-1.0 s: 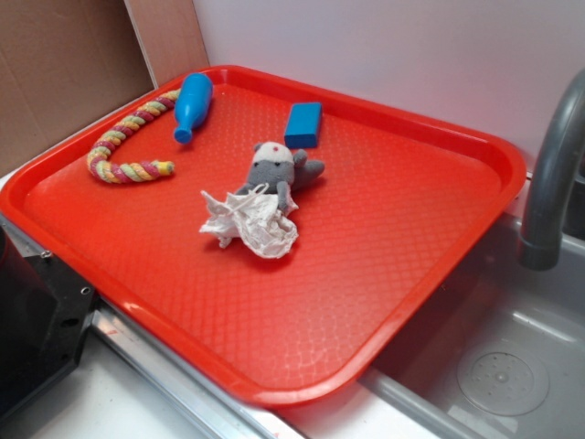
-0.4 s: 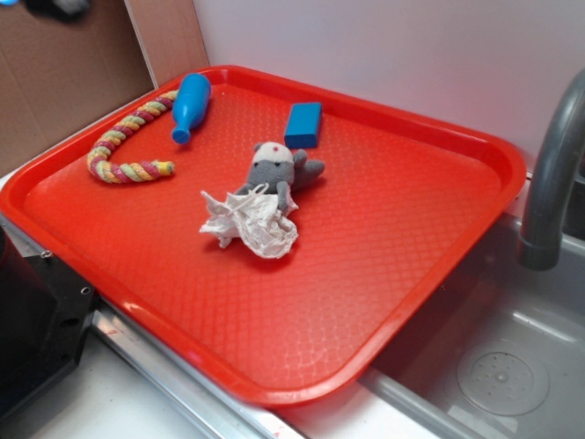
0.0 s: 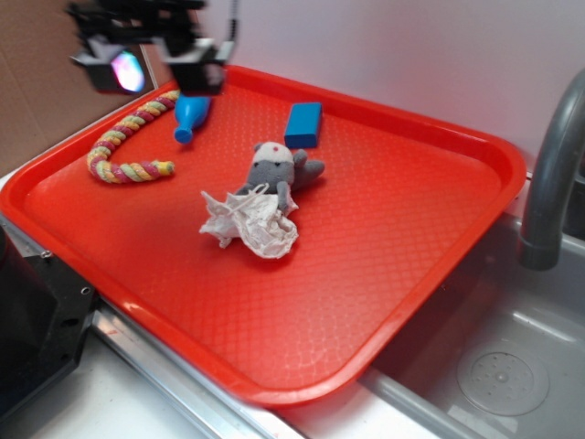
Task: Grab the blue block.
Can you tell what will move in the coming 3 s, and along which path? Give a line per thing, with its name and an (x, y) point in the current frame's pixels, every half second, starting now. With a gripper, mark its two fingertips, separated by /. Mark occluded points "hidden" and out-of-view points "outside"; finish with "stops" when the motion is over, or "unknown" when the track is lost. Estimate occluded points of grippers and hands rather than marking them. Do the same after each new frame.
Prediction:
blue rectangular block: (303, 124) (303, 124) (303, 124) (301, 126) (289, 131) (220, 94) (112, 28)
black robot gripper: (119, 80)/(196, 81) (212, 104)/(284, 99) (264, 113)/(335, 107) (268, 126)/(335, 125) (260, 129)/(316, 132) (193, 89)/(245, 93) (88, 20)/(141, 23)

